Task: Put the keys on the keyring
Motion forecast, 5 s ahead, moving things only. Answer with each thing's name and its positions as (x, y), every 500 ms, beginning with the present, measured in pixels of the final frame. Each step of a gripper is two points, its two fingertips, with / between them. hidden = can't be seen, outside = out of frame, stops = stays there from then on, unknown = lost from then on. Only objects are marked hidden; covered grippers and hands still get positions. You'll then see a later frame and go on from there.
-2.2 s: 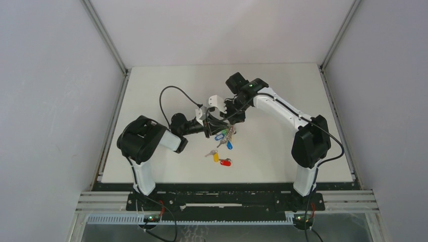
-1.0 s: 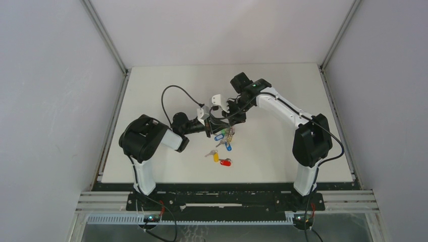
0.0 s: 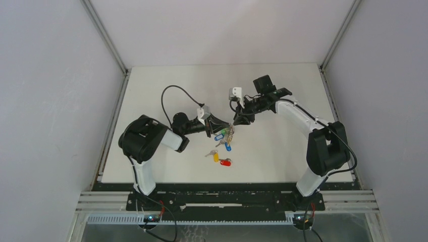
robot's right gripper: (234, 123)/(234, 120) (233, 125)/(233, 125) (234, 127)/(234, 126) (232, 128)/(232, 126) (231, 122)/(232, 118) (229, 124)/(229, 121) (229, 125)/(229, 125) (232, 122)/(232, 121) (232, 125)/(232, 124) (233, 128)/(233, 128) (234, 129)/(234, 128)

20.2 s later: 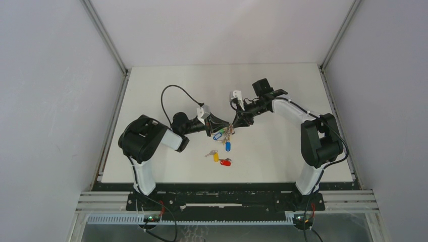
robot's left gripper: (230, 124)/(230, 124) (230, 124)/(230, 124) (229, 123)/(229, 123) (228, 121)/(228, 121) (227, 119)/(227, 119) (226, 117)/(226, 117) (226, 117)/(226, 117) (227, 117)/(227, 117) (226, 118)/(226, 118) (223, 117)/(224, 119) (222, 117)/(223, 119)
robot's right gripper: (233, 126)/(233, 124) (232, 126)/(232, 123) (233, 125)/(233, 125) (230, 125)/(230, 125) (229, 125)/(229, 125) (228, 124)/(229, 122) (227, 119)/(228, 116) (226, 121)/(227, 118) (228, 121)/(228, 120) (231, 117)/(231, 117) (234, 124)/(234, 124)

